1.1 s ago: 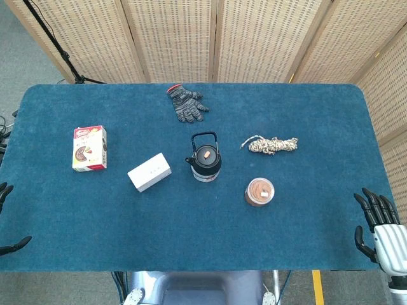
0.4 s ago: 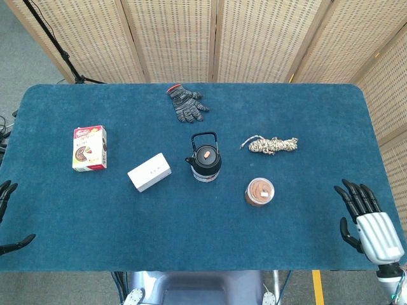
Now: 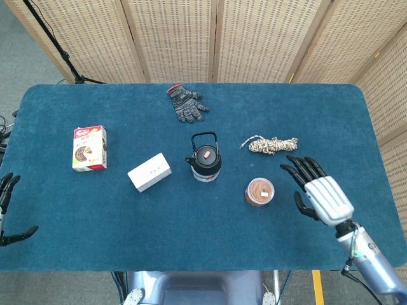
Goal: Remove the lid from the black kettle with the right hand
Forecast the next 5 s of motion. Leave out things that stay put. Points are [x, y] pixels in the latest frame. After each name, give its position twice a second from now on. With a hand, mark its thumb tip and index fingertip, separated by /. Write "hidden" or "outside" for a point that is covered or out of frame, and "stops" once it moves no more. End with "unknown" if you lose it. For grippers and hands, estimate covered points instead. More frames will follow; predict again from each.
left robot hand: [38, 226]/[20, 177] [37, 223]/[17, 172] [34, 224]/[13, 172] stops
right robot hand: [296, 192]/[281, 166] [234, 175]/[218, 155] [206, 183]/[190, 155] [204, 156]/[195, 139] [201, 157]/[194, 143] [203, 157]/[197, 146] [206, 158]/[202, 149] [209, 158]/[204, 150] stops

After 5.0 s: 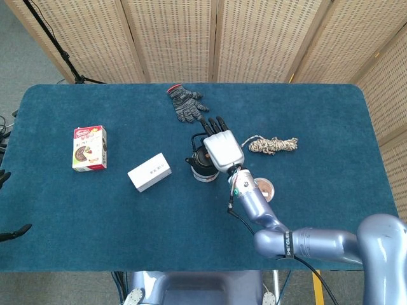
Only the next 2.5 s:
black kettle lid: [207, 156] [222, 146] [258, 154] [270, 167] [266, 175] [266, 175]
right robot hand: [209, 158]/[205, 152] [224, 148]/[220, 142] [259, 156]/[256, 149] [273, 169]/[269, 162] [280, 173]/[274, 155] [295, 167]/[289, 134]

